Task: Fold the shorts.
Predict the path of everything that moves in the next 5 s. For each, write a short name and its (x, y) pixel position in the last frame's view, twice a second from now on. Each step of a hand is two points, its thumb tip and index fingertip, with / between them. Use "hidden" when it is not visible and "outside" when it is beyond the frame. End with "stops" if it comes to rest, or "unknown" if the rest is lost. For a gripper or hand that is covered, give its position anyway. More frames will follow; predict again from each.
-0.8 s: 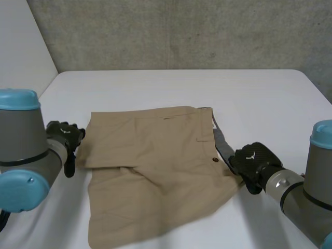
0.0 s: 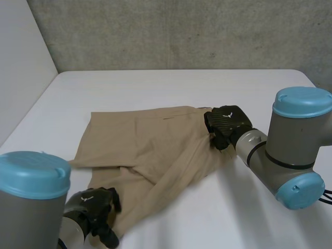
khaki shorts: (149, 161) (169, 177) (183, 180) (184, 165) (183, 155) (186, 155) (190, 156) (190, 156) (205, 158) (198, 168) (183, 173)
left black robot hand: (114, 244)/(118, 210) (96, 243)/(105, 219) (99, 206)/(111, 186) (126, 138)/(137, 111) (132, 134)/(141, 95) (127, 161)/(136, 112) (124, 172)/(133, 122) (120, 176)/(129, 126) (119, 177)/(128, 127) (115, 167)/(122, 115) (137, 154)/(141, 102)
right black robot hand: (216, 145)/(210, 130) (266, 167)/(253, 152) (283, 169)/(268, 154) (256, 141)/(244, 118) (254, 147)/(240, 110) (276, 172)/(265, 142) (284, 168)/(275, 149) (273, 171)/(263, 148) (291, 154)/(284, 140) (212, 177)/(202, 167) (180, 167)/(164, 136)

